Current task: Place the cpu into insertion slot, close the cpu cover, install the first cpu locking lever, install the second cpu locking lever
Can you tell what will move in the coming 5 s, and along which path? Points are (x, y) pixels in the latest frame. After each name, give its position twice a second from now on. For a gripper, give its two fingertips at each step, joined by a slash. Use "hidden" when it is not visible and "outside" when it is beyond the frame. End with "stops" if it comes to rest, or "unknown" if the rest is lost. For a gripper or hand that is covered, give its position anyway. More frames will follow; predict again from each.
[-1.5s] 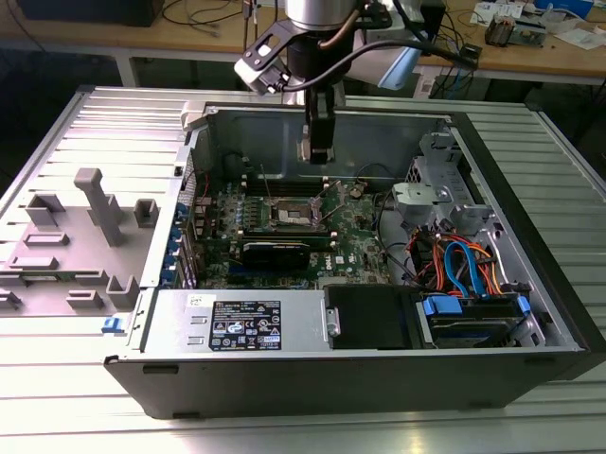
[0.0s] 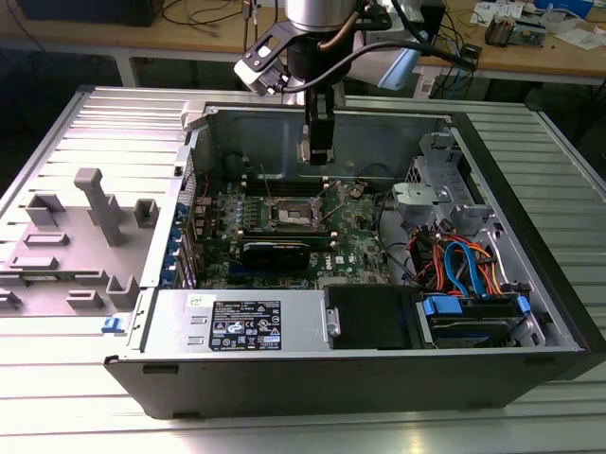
silver square CPU: (316, 152) (314, 158) (312, 163) (310, 165) (307, 168) (304, 170) (302, 173) (300, 178) (299, 183) (297, 187) (296, 192)
gripper: (317, 164)/(315, 143) (316, 167)/(314, 147) (315, 174)/(314, 154) (315, 174)/(314, 154) (315, 175)/(313, 155) (313, 179)/(311, 159) (304, 184)/(303, 164) (300, 189)/(299, 169) (298, 195)/(297, 175) (298, 200)/(296, 180) (297, 204)/(296, 184)

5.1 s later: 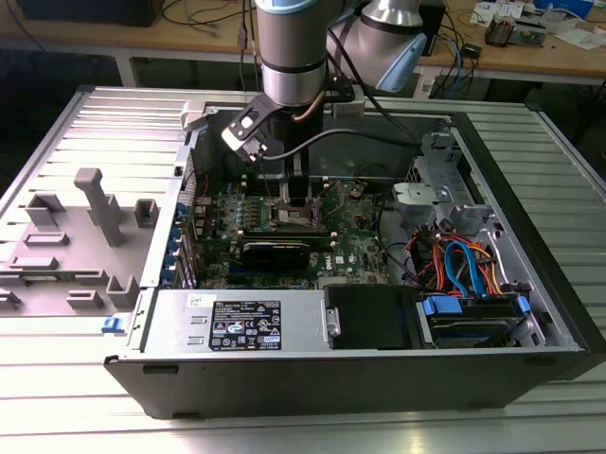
silver square CPU: (295, 193) (295, 194) (295, 195) (295, 196) (295, 200) (295, 203) (295, 206) stops
gripper: (297, 204)/(296, 184) (297, 205)/(296, 185) (297, 205)/(296, 185) (297, 207)/(296, 188) (297, 211)/(296, 191) (297, 214)/(295, 195) (296, 217)/(295, 198) (296, 218)/(294, 200) stops

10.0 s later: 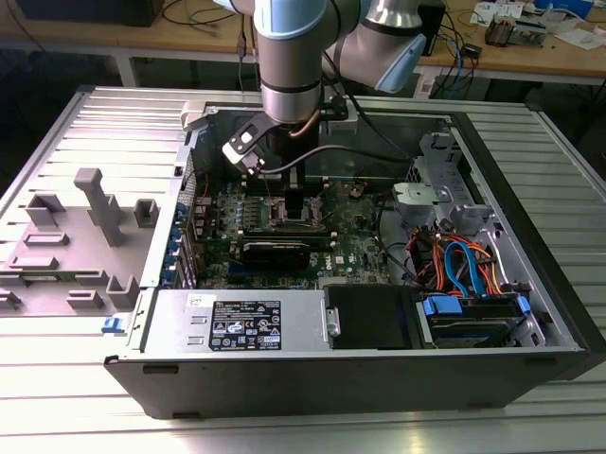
gripper: (294, 217)/(293, 196) (294, 212)/(293, 195) (294, 205)/(294, 203) (294, 204)/(294, 204) (294, 204)/(294, 203) (294, 204)/(294, 203) (293, 203)/(293, 202) (293, 195)/(293, 195) stops

